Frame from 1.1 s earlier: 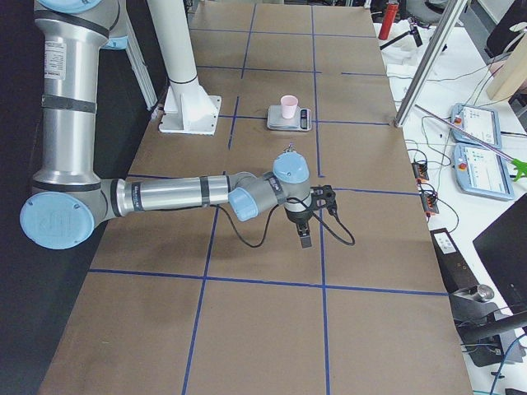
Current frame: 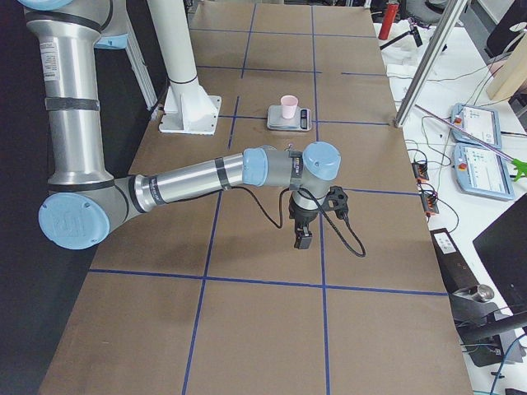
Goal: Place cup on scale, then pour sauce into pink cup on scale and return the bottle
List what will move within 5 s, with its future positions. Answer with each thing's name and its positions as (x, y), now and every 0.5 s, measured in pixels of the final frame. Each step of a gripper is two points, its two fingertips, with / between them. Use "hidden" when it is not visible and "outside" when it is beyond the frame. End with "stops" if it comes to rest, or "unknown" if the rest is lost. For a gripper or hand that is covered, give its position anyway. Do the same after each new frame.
robot's right gripper: (293, 219)/(298, 246) (293, 222)/(297, 249) (294, 233)/(297, 260) (295, 234)/(296, 261) (296, 234)/(297, 261) (297, 234)/(299, 261) (297, 232)/(299, 259) (297, 230)/(298, 257) (295, 231)/(297, 258) (290, 230)/(291, 257) (291, 235)/(293, 262)

